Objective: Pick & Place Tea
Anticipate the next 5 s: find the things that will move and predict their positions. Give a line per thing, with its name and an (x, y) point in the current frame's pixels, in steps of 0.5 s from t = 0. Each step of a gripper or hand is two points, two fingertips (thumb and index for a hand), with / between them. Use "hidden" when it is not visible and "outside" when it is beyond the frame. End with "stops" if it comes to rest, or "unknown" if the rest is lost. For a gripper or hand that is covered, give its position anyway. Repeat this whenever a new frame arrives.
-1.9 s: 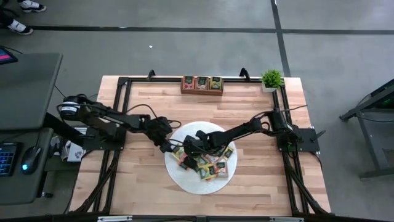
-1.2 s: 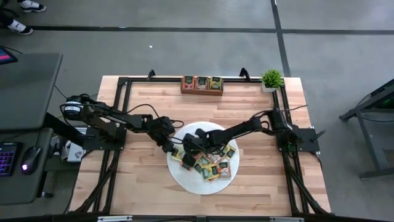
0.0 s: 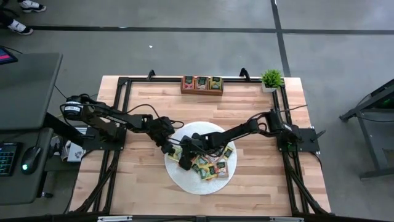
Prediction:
yellow-green tea bag: (175, 153) (175, 153) (176, 152) (178, 147) (182, 139) (185, 131) (185, 132) (185, 133) (186, 132) (194, 129) (212, 114)
robot's left gripper: (172, 150)/(174, 153) (173, 151)/(174, 152) (173, 151)/(173, 151) (176, 146)/(176, 146) (184, 131)/(184, 131) (183, 130)/(183, 130) (183, 132)/(183, 132) (184, 133)/(184, 133) (184, 130)/(184, 130) (176, 123)/(175, 129) (181, 123)/(180, 129)
robot's right gripper: (183, 154)/(183, 154) (182, 153)/(182, 153) (182, 149)/(182, 149) (186, 137)/(186, 137) (190, 129)/(190, 128) (186, 134)/(187, 129) (186, 134)/(187, 128) (185, 132)/(185, 130) (185, 131)/(185, 131) (193, 129)/(193, 129) (214, 112)/(214, 112)

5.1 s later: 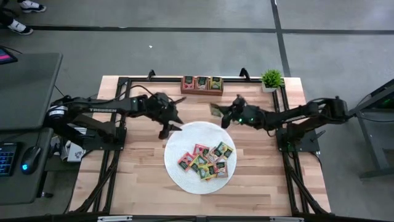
yellow-green tea bag: (216, 110) (222, 88) (214, 82) (214, 82) (215, 82) (215, 83) (215, 84) hidden (215, 84) stops
robot's left gripper: (183, 124)/(182, 130) (189, 114)/(188, 119) (191, 108)/(191, 113) (191, 110)/(190, 116) (190, 112)/(189, 118) (190, 113)/(189, 118) (190, 113)/(189, 118) (189, 114)/(187, 120) (185, 117)/(184, 122) (184, 126)/(182, 131) (188, 146)/(187, 152)
robot's right gripper: (217, 107)/(217, 107) (224, 85)/(224, 85) (215, 78)/(215, 78) (215, 78)/(215, 78) (217, 79)/(217, 78) (217, 78)/(219, 77) (208, 72)/(210, 70) (198, 101)/(198, 100) (208, 129)/(208, 129) (224, 132)/(224, 132) (227, 134)/(227, 134)

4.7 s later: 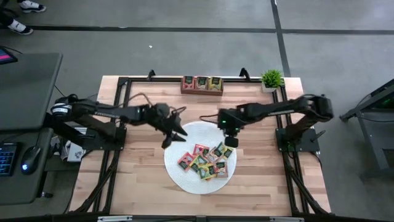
robot's left gripper: (187, 135)/(186, 140) (190, 152)/(189, 158) (198, 167)/(198, 174) (202, 172)/(202, 173) (204, 168)/(204, 175) (206, 168)/(207, 175) (203, 168)/(204, 175) stops
robot's right gripper: (225, 133)/(225, 133) (227, 135)/(227, 135) (228, 143)/(228, 143) (230, 148)/(230, 148) (230, 150)/(230, 150) (232, 153)/(232, 153) (232, 154)/(232, 154) (232, 159)/(232, 159) (220, 172)/(222, 169) (214, 172)/(217, 169) (214, 170)/(218, 168)

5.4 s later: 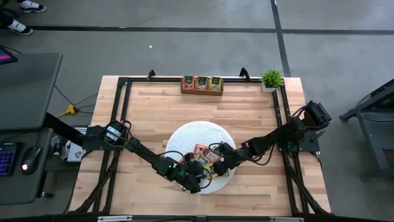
yellow-green tea bag: (209, 172) (209, 172) (208, 172) (207, 172) (208, 173) (208, 173) (219, 150) (226, 112) (223, 93) (215, 84) (214, 83)
hand on the right: outside outside outside outside outside outside outside outside outside (248, 214)/(250, 207) (244, 206)/(246, 198)
robot's left gripper: (202, 167)/(203, 174) (202, 167)/(203, 174) (202, 167)/(203, 174) (202, 167)/(203, 174) (203, 171)/(205, 178) (198, 161)/(199, 169) (184, 146)/(186, 153) (187, 142)/(189, 149) (187, 137)/(189, 143) (190, 134)/(191, 140) (191, 133)/(192, 139)
robot's right gripper: (214, 170)/(218, 168) (212, 174)/(216, 172) (210, 174)/(214, 172) (212, 173)/(212, 173) (212, 173)/(212, 173) (213, 173)/(213, 173) (224, 153)/(224, 153) (232, 111)/(232, 111) (228, 93)/(228, 93) (220, 79)/(220, 79) (218, 78)/(218, 78)

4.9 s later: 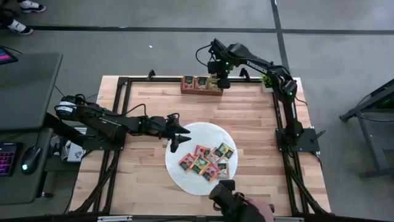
hand on the right: (244, 206)/(246, 198) (243, 205)/(245, 197) (243, 205)/(244, 197) (241, 204)/(242, 195) (243, 205)/(244, 197) (250, 219)/(254, 213) outside outside outside outside outside
robot's left gripper: (191, 133)/(192, 139) (190, 134)/(191, 140) (190, 135)/(190, 141) (189, 136)/(190, 142) (189, 136)/(190, 142) (189, 137)/(190, 143) (189, 138)/(190, 144) (186, 151)/(187, 157) (184, 165)/(184, 171) (190, 170)/(192, 176) (188, 168)/(191, 174)
robot's right gripper: (218, 77)/(218, 77) (218, 79)/(218, 79) (220, 80)/(220, 80) (220, 80)/(220, 80) (220, 83)/(220, 81) (221, 87)/(221, 83) (219, 92)/(219, 89) (210, 113)/(210, 112) (203, 151)/(203, 151) (205, 164)/(205, 164) (205, 166)/(205, 166)

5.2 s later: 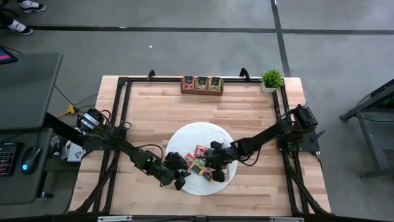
yellow-green tea bag: (198, 165) (198, 165) (198, 163) (198, 162) (197, 162) (197, 161) (197, 160) (198, 159) (198, 158) (206, 155) (207, 154)
robot's left gripper: (188, 168)/(191, 174) (189, 167)/(192, 172) (190, 163)/(193, 167) (189, 162)/(193, 166) (189, 164)/(193, 168) (189, 163)/(193, 167) (191, 164)/(191, 164) (191, 163)/(191, 163) (191, 161)/(191, 161) (193, 160)/(193, 160) (195, 155)/(195, 155)
robot's right gripper: (205, 167)/(205, 167) (204, 166)/(204, 166) (203, 165)/(203, 165) (203, 165)/(203, 165) (202, 164)/(202, 164) (201, 163)/(201, 163) (201, 163)/(201, 163) (199, 163)/(199, 163) (200, 158)/(200, 158) (204, 158)/(204, 153) (206, 159)/(205, 151)

